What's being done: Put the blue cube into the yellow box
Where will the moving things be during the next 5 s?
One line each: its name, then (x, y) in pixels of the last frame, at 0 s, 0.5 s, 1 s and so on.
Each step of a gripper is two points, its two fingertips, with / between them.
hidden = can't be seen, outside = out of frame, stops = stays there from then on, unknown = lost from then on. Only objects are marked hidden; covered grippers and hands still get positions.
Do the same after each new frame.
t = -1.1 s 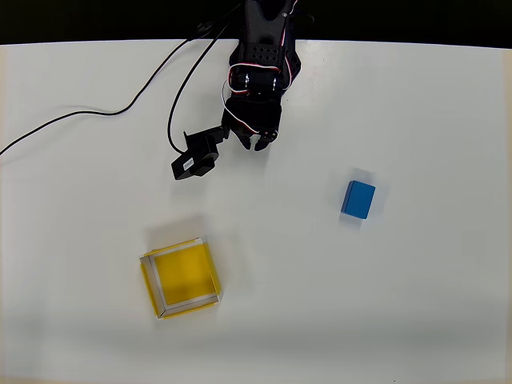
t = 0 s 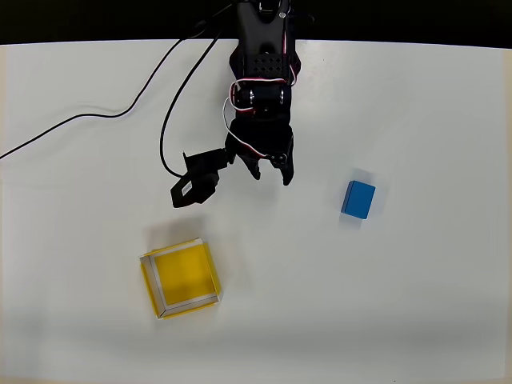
blue cube: (358, 200) (358, 200) (358, 200) hidden hidden hidden hidden (280, 257) (209, 279) (154, 297) (164, 290)
gripper: (259, 181)/(280, 186) (291, 201)/(328, 214) (321, 196)/(365, 210) (336, 197)/(377, 211) (340, 192)/(376, 203) (339, 199)/(362, 204) (331, 217)/(350, 222) (263, 264)/(285, 270) (164, 299)/(187, 309) (144, 300)/(164, 310) (157, 285)/(177, 294)

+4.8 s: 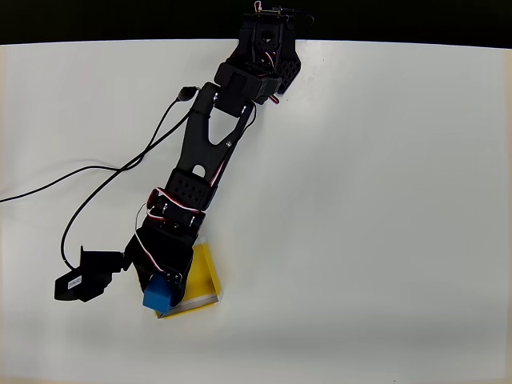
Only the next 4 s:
blue cube: (158, 294) (176, 283) (182, 280) stops
gripper: (147, 295)/(168, 306) (162, 281)/(192, 297) (159, 302)/(190, 316) (232, 246)/(250, 249) (258, 188)/(273, 187) (250, 169)/(257, 169) (252, 149)/(252, 149) stops

